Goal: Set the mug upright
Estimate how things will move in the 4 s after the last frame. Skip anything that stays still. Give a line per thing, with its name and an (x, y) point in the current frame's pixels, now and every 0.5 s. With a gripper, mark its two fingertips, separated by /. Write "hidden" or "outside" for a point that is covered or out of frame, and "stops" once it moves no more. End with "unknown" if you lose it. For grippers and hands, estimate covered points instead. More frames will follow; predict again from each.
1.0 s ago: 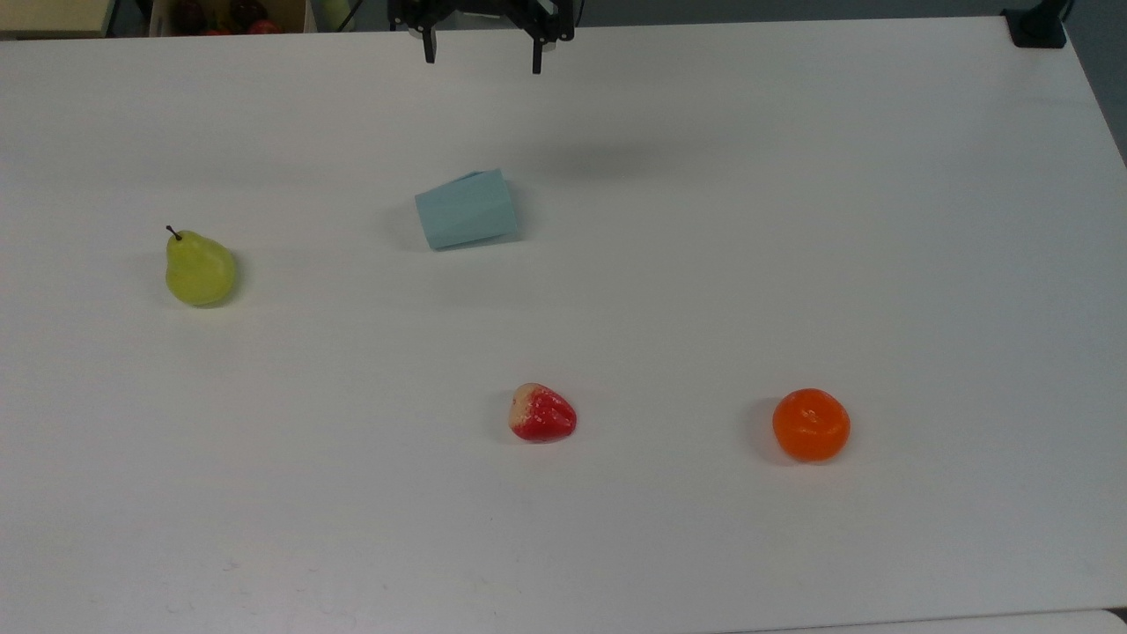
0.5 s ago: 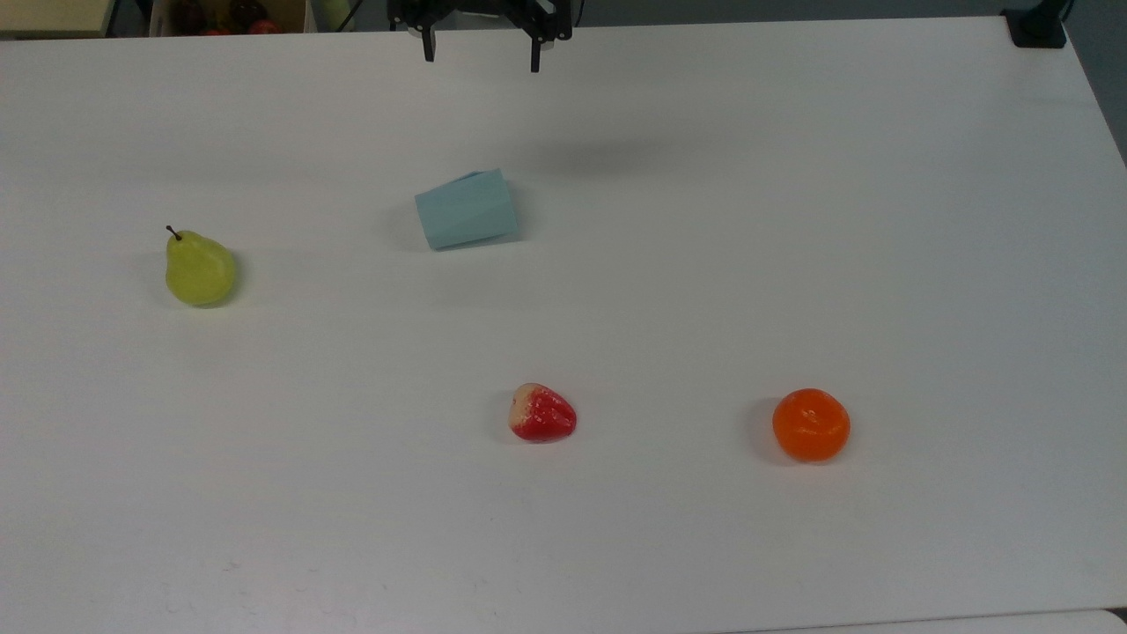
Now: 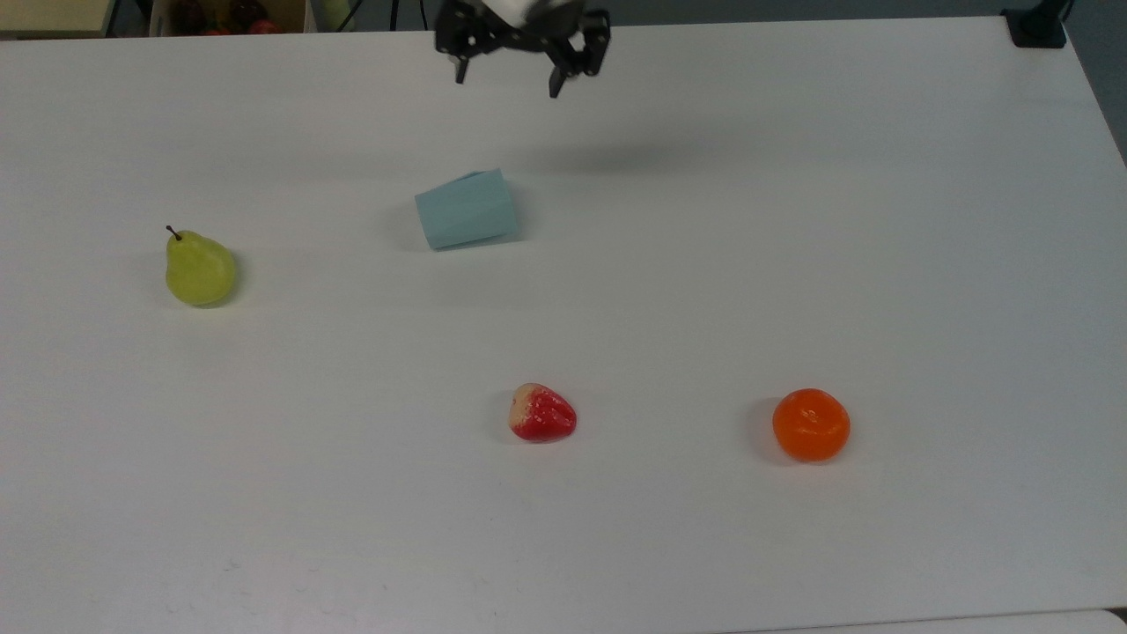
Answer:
teal hexagonal mug: (467, 210) (467, 210) (467, 210) (456, 215) (447, 204) (502, 185) (590, 218) stops
gripper: (459, 73)/(546, 87) (492, 124)/(557, 147) (471, 175)/(521, 200) (450, 191)/(471, 202) (431, 182)/(437, 185) (469, 162)/(476, 163) (552, 214)/(559, 212) (539, 231)/(563, 220) (499, 203)/(576, 184)

